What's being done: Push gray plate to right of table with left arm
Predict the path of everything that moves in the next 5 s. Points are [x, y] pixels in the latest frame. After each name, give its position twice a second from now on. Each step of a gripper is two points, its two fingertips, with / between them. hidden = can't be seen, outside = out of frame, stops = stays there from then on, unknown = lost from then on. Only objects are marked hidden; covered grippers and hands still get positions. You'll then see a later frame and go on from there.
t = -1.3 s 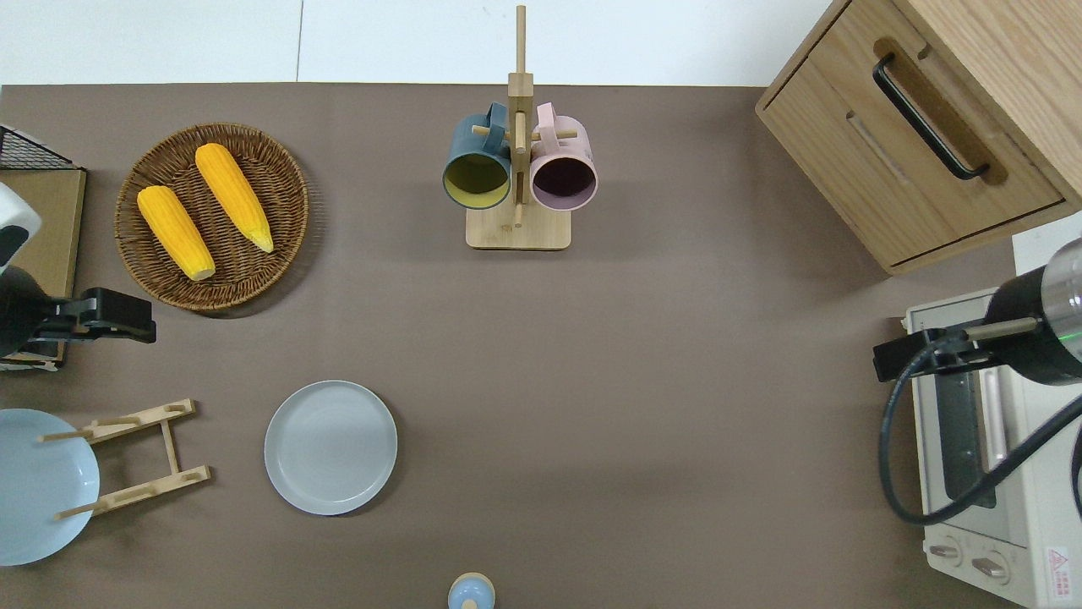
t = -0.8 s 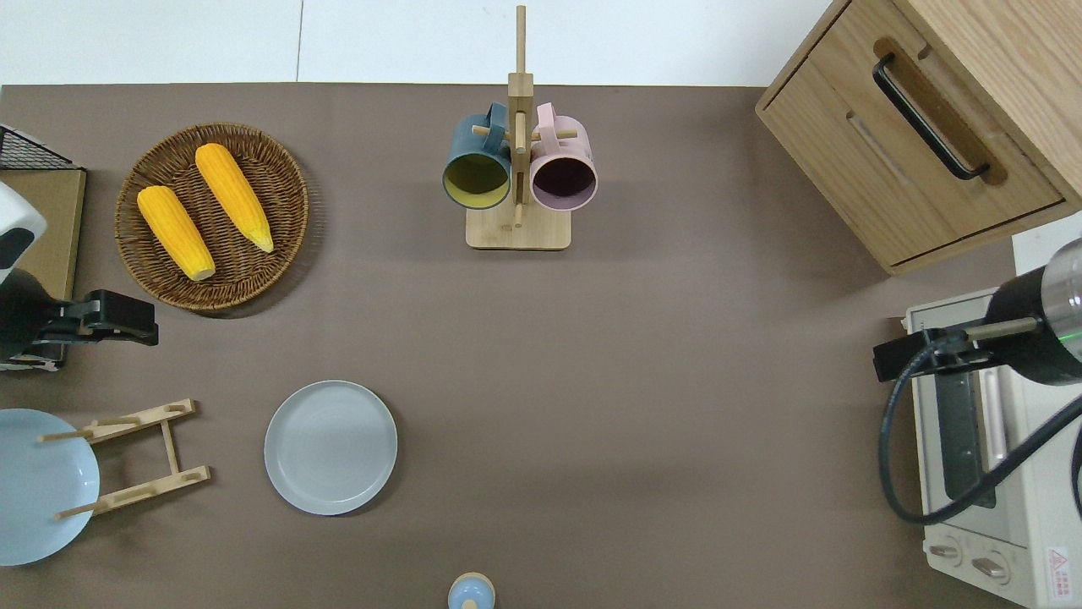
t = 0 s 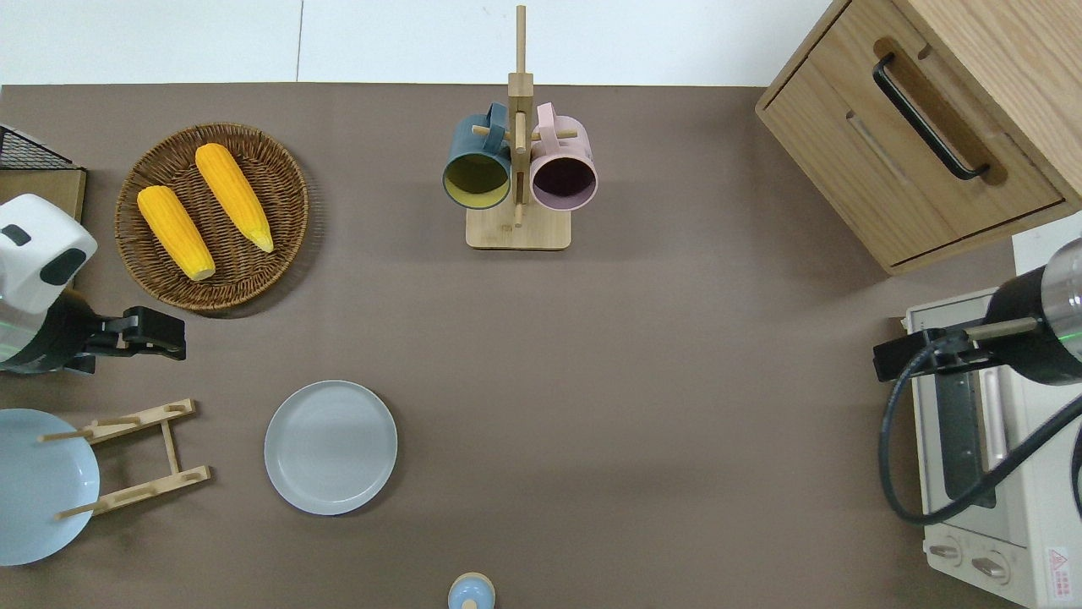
gray plate: [331, 447] [331, 447] [331, 447] [331, 447] [331, 447] [331, 445] [330, 443] [331, 442] [367, 425] [441, 416] [615, 421]
left gripper: [183, 328]/[184, 352] [235, 363]/[235, 383] [267, 404]/[267, 418] [284, 423]/[284, 437] [296, 434]/[296, 448] [296, 432]/[297, 448] [291, 431]/[292, 447] [293, 431]/[295, 446] [333, 421]/[336, 435] [413, 415]/[418, 429] [600, 428]/[610, 438]

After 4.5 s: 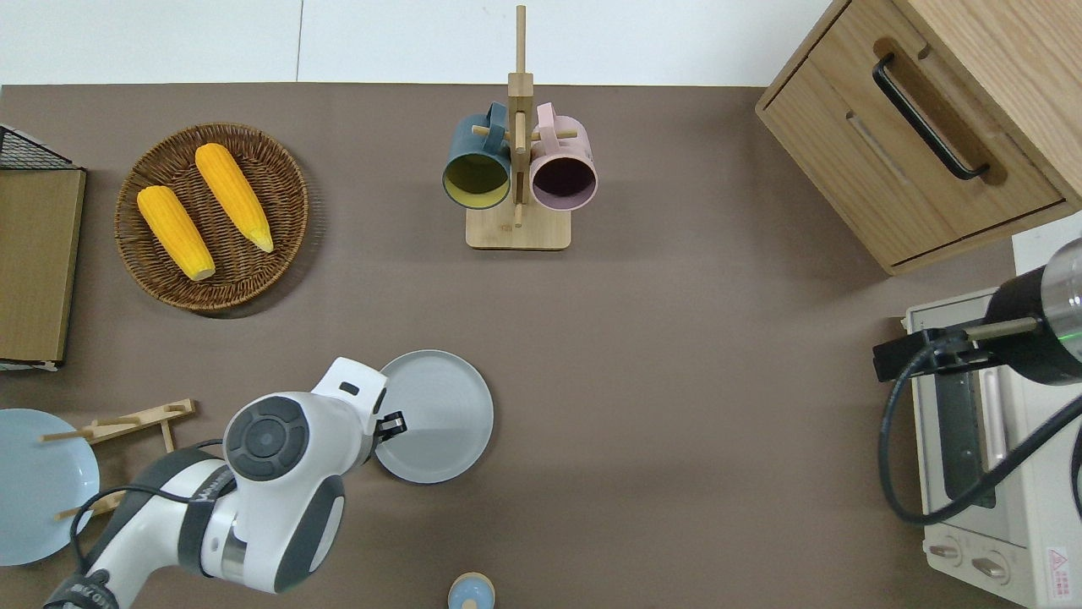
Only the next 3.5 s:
gray plate: [429, 416] [604, 421] [628, 419] [639, 418] stops
left gripper: [401, 414]/[406, 428] [588, 427]/[598, 437] [614, 425]/[625, 435] [625, 422]/[637, 432] [601, 414]/[612, 425] [445, 387]/[452, 405] [288, 360]/[291, 385] [184, 342]/[184, 372]

